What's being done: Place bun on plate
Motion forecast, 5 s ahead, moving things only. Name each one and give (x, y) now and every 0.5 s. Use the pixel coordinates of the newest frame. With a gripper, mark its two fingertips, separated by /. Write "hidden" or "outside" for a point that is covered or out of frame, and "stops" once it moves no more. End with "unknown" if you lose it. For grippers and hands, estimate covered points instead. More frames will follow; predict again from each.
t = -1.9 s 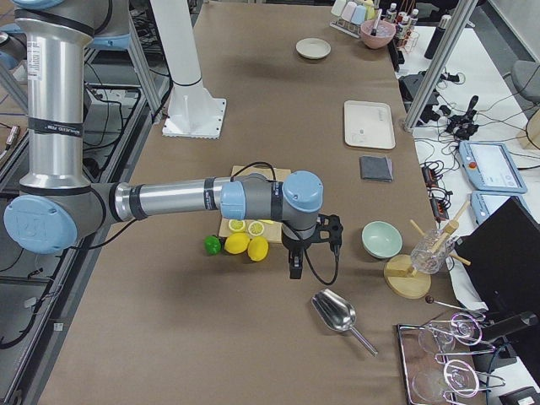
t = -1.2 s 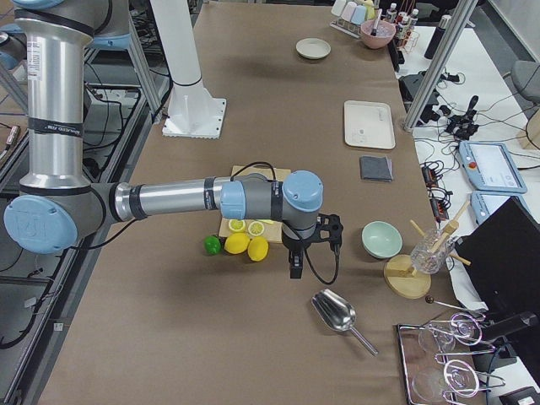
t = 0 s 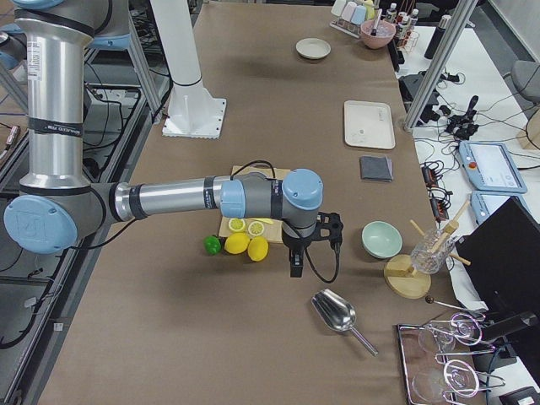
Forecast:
round cream plate: (313, 48) (313, 48) (313, 48) (313, 48) (313, 48) (313, 48) (313, 48) (312, 49) (316, 48) (321, 49) (320, 64)
robot's left gripper: outside outside outside/(301, 0) outside/(307, 2) (316, 8)/(314, 15) (313, 27)/(312, 33) (312, 37)/(311, 43) (309, 43)/(308, 47) (309, 45)/(309, 46) (321, 38)/(321, 38) (325, 44)/(325, 44)
robot's right gripper: (294, 243)/(295, 273) (294, 244)/(295, 273) (295, 243)/(296, 272) (298, 240)/(299, 269) (301, 238)/(301, 267) (305, 235)/(306, 264) (306, 234)/(306, 263) (308, 233)/(309, 261) (308, 232)/(309, 261) (308, 232)/(309, 260) (309, 223)/(311, 252)

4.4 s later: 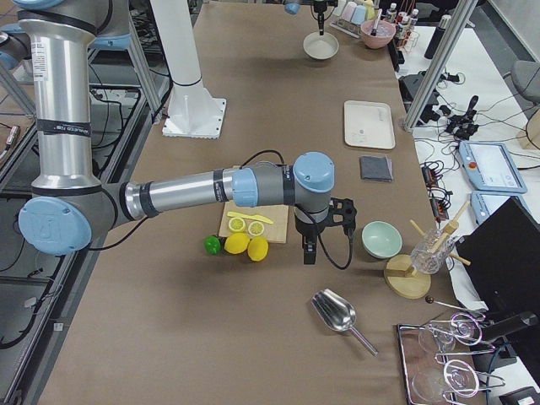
round cream plate: (321, 46) (320, 61) (320, 76) (311, 91) (299, 106) (292, 117) stops
small pale bun: hidden hidden hidden hidden hidden (264, 185) (264, 185) (264, 185) (264, 184) (267, 176) (270, 165)
robot's left gripper: (318, 39)/(318, 39) (326, 40)/(326, 40) (315, 67)/(315, 67) (299, 94)/(300, 95) (286, 107)/(286, 107) (285, 108)/(285, 108) (283, 107)/(285, 109) (281, 103)/(286, 107) (282, 102)/(287, 107) (289, 94)/(293, 99) (306, 75)/(307, 82)
robot's right gripper: (308, 232)/(309, 261) (309, 225)/(311, 253) (309, 221)/(312, 249) (309, 206)/(313, 233) (306, 174)/(308, 197) (294, 162)/(295, 182) (285, 159)/(286, 179) (275, 166)/(275, 184) (268, 174)/(268, 191) (267, 179)/(267, 188) (274, 164)/(274, 166)

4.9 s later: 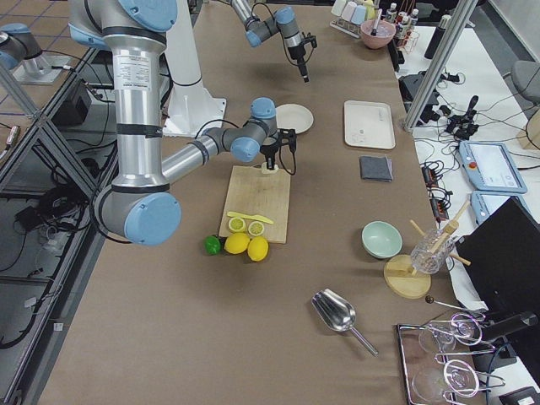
small pale bun: (269, 168) (278, 143) (288, 117) (288, 113) (287, 115) (286, 116) (286, 116) (286, 116) hidden hidden hidden
robot's left gripper: (304, 78)/(305, 85) (317, 61)/(317, 70) (316, 56)/(317, 64) (317, 51)/(317, 60) (317, 43)/(317, 51) (316, 39)/(316, 47) (314, 35)/(314, 43) (315, 5)/(313, 14) outside outside outside
robot's right gripper: (272, 167)/(272, 169) (284, 132)/(284, 134) (291, 113)/(291, 115) (291, 114)/(291, 116) (289, 116)/(289, 117) (289, 111)/(289, 120) (294, 101)/(295, 115) (303, 109)/(304, 124) (306, 158)/(309, 178) (308, 220)/(309, 248) (293, 249)/(291, 280)

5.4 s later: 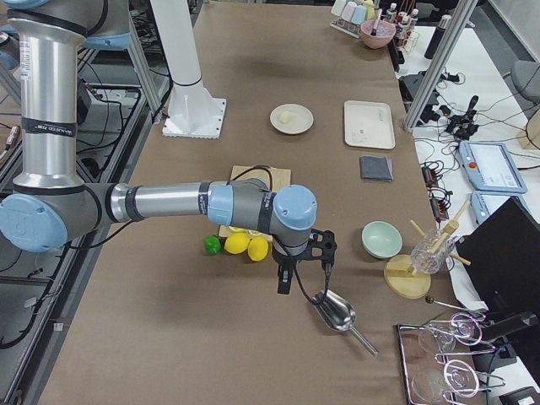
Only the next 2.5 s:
robot's right gripper: (287, 256)/(284, 287) (288, 265)/(285, 297) (294, 263)/(291, 295) (299, 259)/(297, 290) (300, 257)/(298, 288) (300, 255)/(299, 286)

